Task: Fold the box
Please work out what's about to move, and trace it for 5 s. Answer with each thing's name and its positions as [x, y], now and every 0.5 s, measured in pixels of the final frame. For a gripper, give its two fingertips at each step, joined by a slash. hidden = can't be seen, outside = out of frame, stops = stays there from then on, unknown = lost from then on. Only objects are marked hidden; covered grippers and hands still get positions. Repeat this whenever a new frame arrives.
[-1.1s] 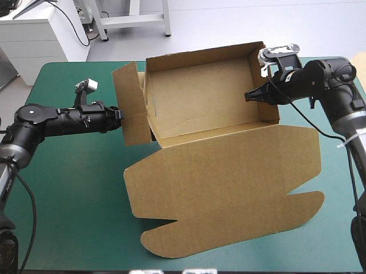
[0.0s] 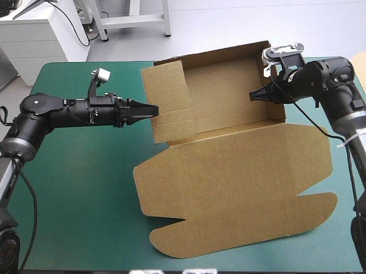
brown cardboard box: [228, 155] [228, 142] [227, 132] [226, 125] [209, 144] [196, 170] [197, 182] [205, 186] [209, 184] stops
left gripper: [158, 108]/[158, 113] [169, 97]/[170, 100] [170, 88]/[170, 91] [164, 80]/[162, 84] [151, 94]/[152, 96] [145, 112]/[148, 112] [149, 124]/[154, 125] [155, 131]/[160, 132] [153, 129]/[165, 131] [140, 119]/[158, 122] [119, 116]/[139, 118]
right gripper: [264, 94]/[268, 93] [261, 85]/[265, 84] [261, 80]/[265, 78] [262, 76]/[267, 75] [253, 95]/[257, 94] [245, 121]/[249, 121] [244, 133]/[249, 133] [247, 135]/[252, 135] [246, 132]/[259, 129] [245, 120]/[269, 117] [246, 106]/[276, 104]

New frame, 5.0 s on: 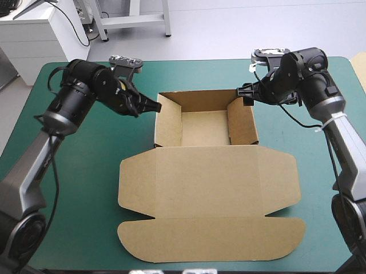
brown cardboard box: [209, 182] [209, 182] [208, 183] [212, 181] [244, 162] [296, 147] [312, 154] [313, 157] [315, 159] stops
left gripper: [124, 109]/[143, 111] [66, 185]/[94, 192] [59, 202]/[85, 208] [55, 212]/[80, 217] [56, 212]/[81, 217] [59, 214]/[83, 219] [64, 213]/[85, 217] [69, 202]/[84, 206] [75, 192]/[83, 195] [74, 199]/[79, 202] [69, 216]/[74, 219]
right gripper: [247, 104]/[277, 102] [237, 125]/[266, 123] [241, 127]/[255, 126] [246, 125]/[251, 123] [286, 106]/[291, 106] [353, 100]/[356, 100] [359, 113]/[363, 115] [338, 110]/[353, 112] [317, 107]/[343, 110] [307, 139]/[326, 140] [310, 191]/[315, 189]

